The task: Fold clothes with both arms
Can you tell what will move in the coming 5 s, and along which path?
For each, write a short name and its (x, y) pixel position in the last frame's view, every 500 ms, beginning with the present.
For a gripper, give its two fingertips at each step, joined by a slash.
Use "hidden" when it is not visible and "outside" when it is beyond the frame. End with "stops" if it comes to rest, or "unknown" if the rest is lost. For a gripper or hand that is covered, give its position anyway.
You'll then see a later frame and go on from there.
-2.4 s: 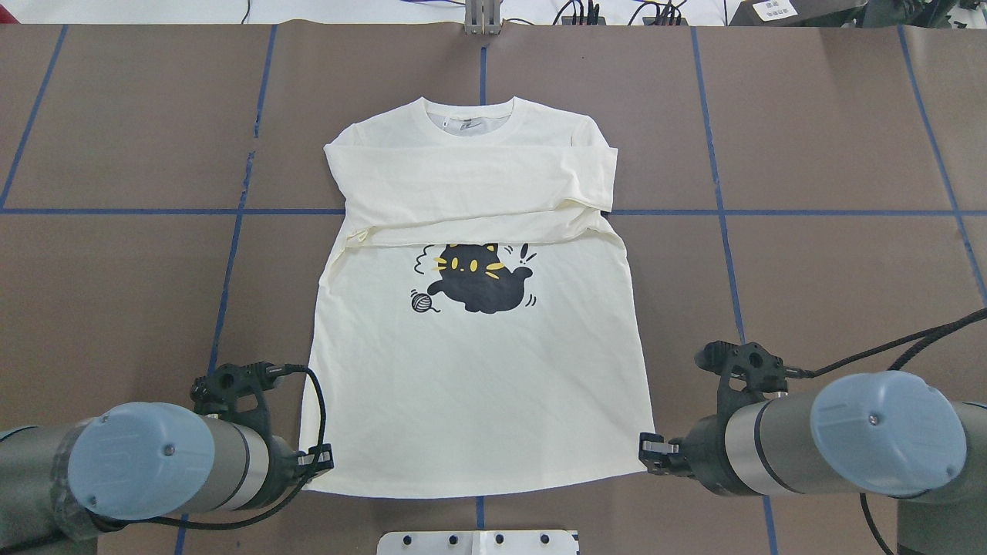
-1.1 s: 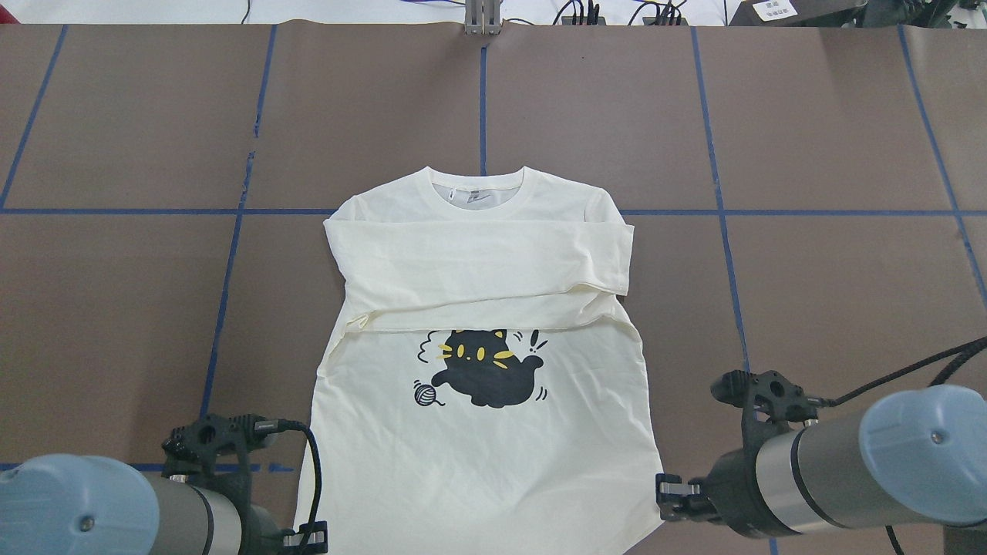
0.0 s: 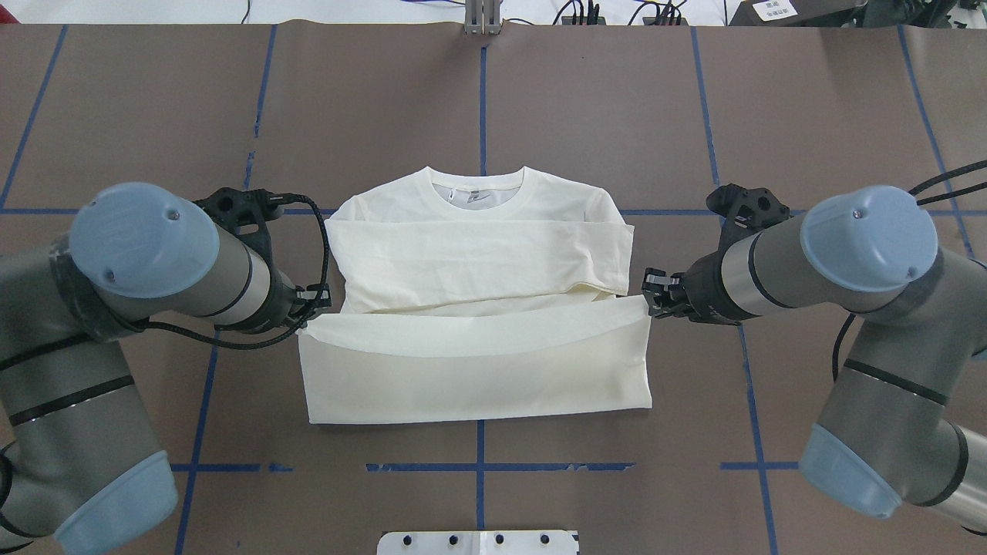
white cat-print shirt: (478, 304) (477, 290) (479, 280) (477, 274) (475, 269) stops
robot's left gripper: (299, 319)/(301, 319) (298, 266)/(300, 265) (311, 231)/(313, 231) (304, 204)/(306, 204) (319, 195)/(321, 194) (314, 187)/(316, 187) (315, 183)/(317, 182) (319, 182)/(321, 182) (308, 184)/(331, 178) (287, 182)/(343, 168) (286, 179)/(343, 164)
robot's right gripper: (652, 307)/(653, 308) (635, 238)/(637, 239) (631, 195)/(633, 195) (622, 184)/(624, 185) (623, 184)/(624, 185) (626, 184)/(628, 185) (627, 181)/(628, 182) (623, 183)/(625, 184) (607, 175)/(642, 190) (596, 228)/(650, 248) (609, 314)/(663, 330)

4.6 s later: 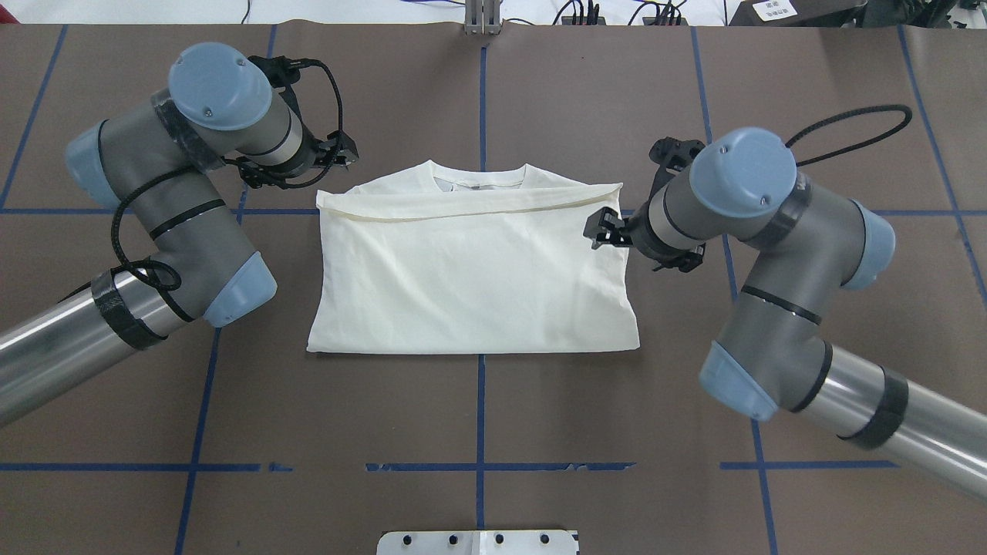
white cat-print shirt: (473, 262) (473, 262) (473, 262) (473, 262) (501, 291) (544, 365) (554, 388) stops
robot's left gripper: (287, 182)/(343, 168) (286, 179)/(343, 164) (286, 179)/(343, 164) (286, 179)/(343, 164) (287, 178)/(343, 162) (290, 179)/(347, 162) (301, 200)/(358, 181) (351, 302)/(399, 275) (357, 357)/(397, 328) (357, 388)/(393, 362) (365, 394)/(391, 375)
robot's right gripper: (598, 246)/(652, 265) (609, 321)/(663, 337) (608, 336)/(655, 348) (625, 344)/(631, 346) (652, 392)/(653, 392) (670, 539)/(672, 539) (643, 553)/outside (615, 440)/(680, 460) (607, 389)/(671, 413) stops

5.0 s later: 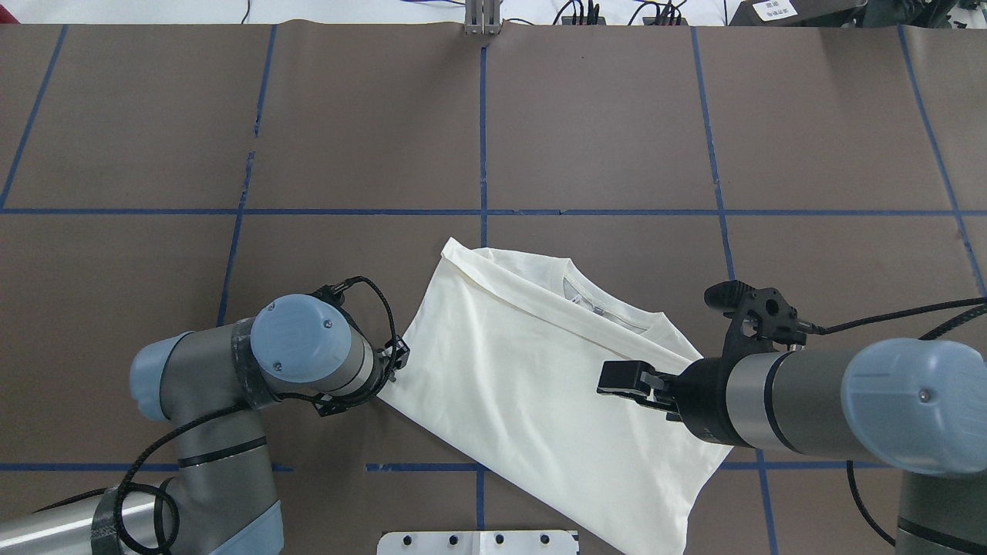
white cat-print shirt: (552, 392) (552, 392) (521, 368) (489, 332) (476, 303) (470, 288) stops
robot's left gripper: (365, 394)/(391, 375) (376, 381)/(377, 381) (347, 297)/(348, 296) (354, 212)/(355, 212) (389, 161)/(390, 161) (390, 151)/(392, 149) (365, 149)/(404, 129) (310, 167)/(363, 150) (279, 193)/(339, 176) (276, 210)/(337, 195) (277, 214)/(339, 198)
robot's right gripper: (602, 385)/(665, 409) (604, 384)/(667, 409) (607, 384)/(670, 409) (606, 383)/(668, 407) (606, 381)/(668, 405) (605, 380)/(667, 405) (589, 365)/(650, 388) (557, 350)/(618, 362) (523, 348)/(583, 346) (524, 375)/(583, 365) (533, 398)/(591, 386)

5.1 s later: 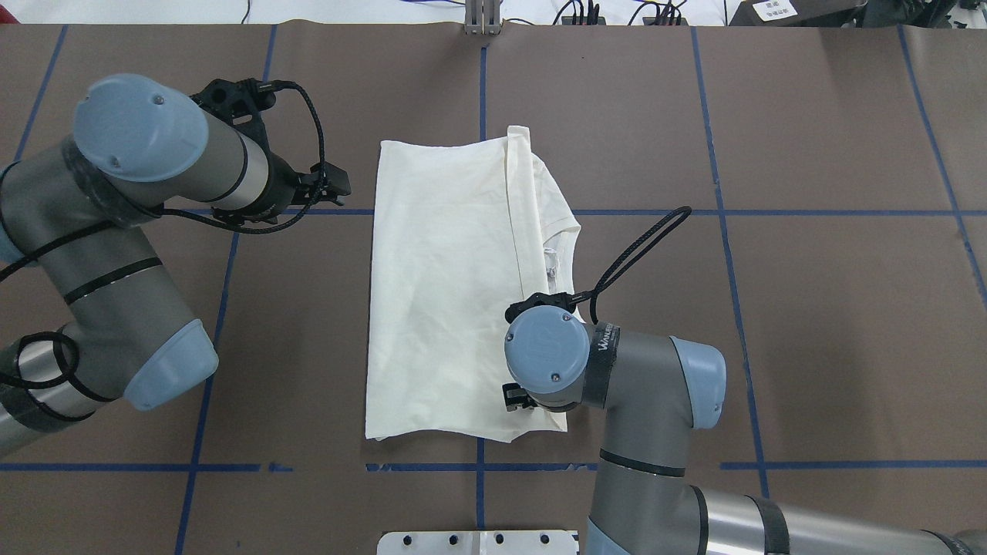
robot's left gripper: (277, 215)/(339, 199) (279, 218)/(340, 202) (280, 221)/(341, 204) (292, 236)/(352, 218) (297, 243)/(357, 224) (298, 250)/(358, 230) (331, 344)/(380, 309) (353, 424)/(400, 384) (359, 434)/(400, 398) (370, 438)/(399, 413) (380, 433)/(391, 424)
robot's right gripper: (533, 401)/(591, 389) (540, 405)/(598, 392) (552, 399)/(609, 387) (581, 387)/(639, 375) (586, 360)/(646, 348) (552, 316)/(612, 304) (531, 316)/(595, 309) stops

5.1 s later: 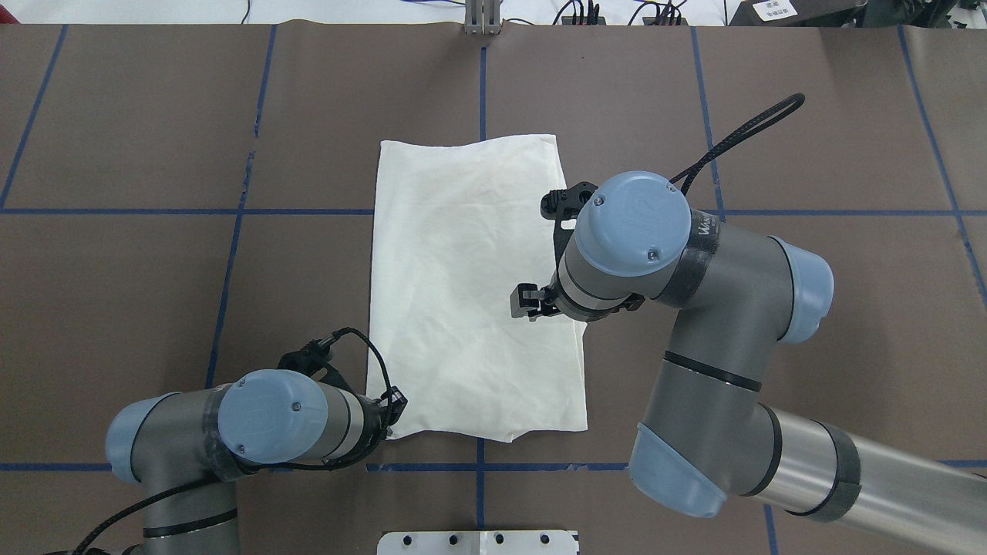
white cat-print shirt: (475, 290) (475, 292) (477, 294) (477, 294) (477, 294) (477, 294) (477, 295) (478, 296) (478, 296) (476, 316) (474, 338)
robot's left gripper: (384, 430)/(387, 428) (385, 433)/(386, 431) (389, 437)/(391, 435) (390, 438)/(392, 436) (395, 437)/(397, 436) (398, 437)/(400, 436) (398, 437)/(399, 436) (398, 437)/(400, 436) (398, 437)/(400, 436) (395, 445)/(397, 444) (384, 496)/(386, 495)
robot's right gripper: (534, 314)/(599, 310) (523, 329)/(587, 334) (508, 385)/(568, 405) (515, 407)/(572, 430) (519, 415)/(575, 438) (520, 415)/(576, 438) (526, 416)/(565, 432) (536, 416)/(552, 423) (540, 414)/(542, 415) (533, 418)/(535, 419) (537, 481)/(539, 482)

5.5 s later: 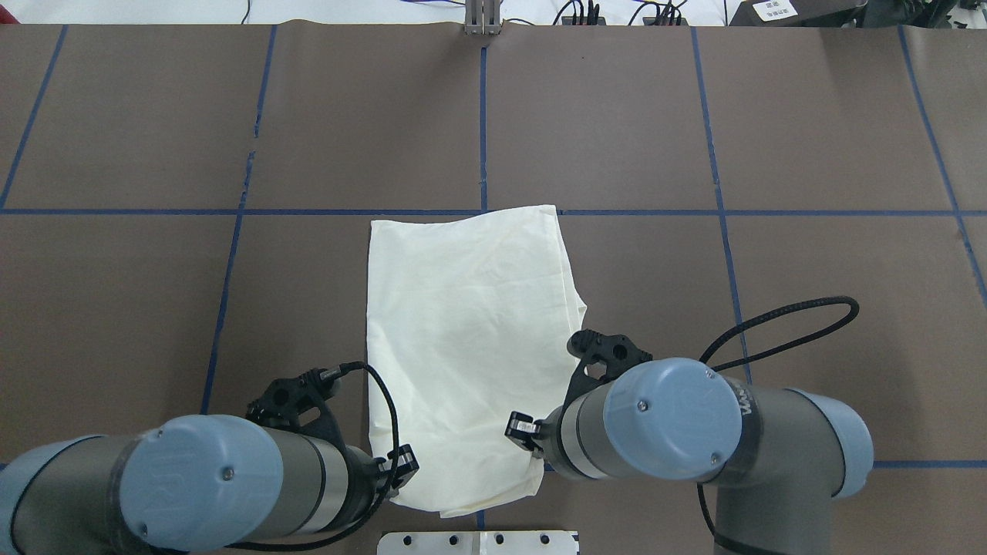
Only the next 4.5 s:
white cat-print shirt: (472, 361) (472, 337) (473, 314) (473, 291) (473, 276) stops
robot's left gripper: (389, 488)/(391, 487) (382, 382)/(384, 381) (389, 283)/(391, 282) (394, 224)/(395, 224) (381, 184)/(400, 175) (352, 173)/(401, 152) (355, 212)/(404, 192) (389, 247)/(436, 228) (400, 261)/(446, 243) (401, 281)/(447, 264)
robot's right gripper: (538, 451)/(540, 452) (542, 348)/(544, 349) (527, 281)/(529, 282) (524, 241)/(526, 242) (537, 203)/(557, 212) (529, 162)/(582, 185) (555, 137)/(610, 159) (588, 125)/(646, 142) (596, 123)/(654, 140) (599, 122)/(657, 139)

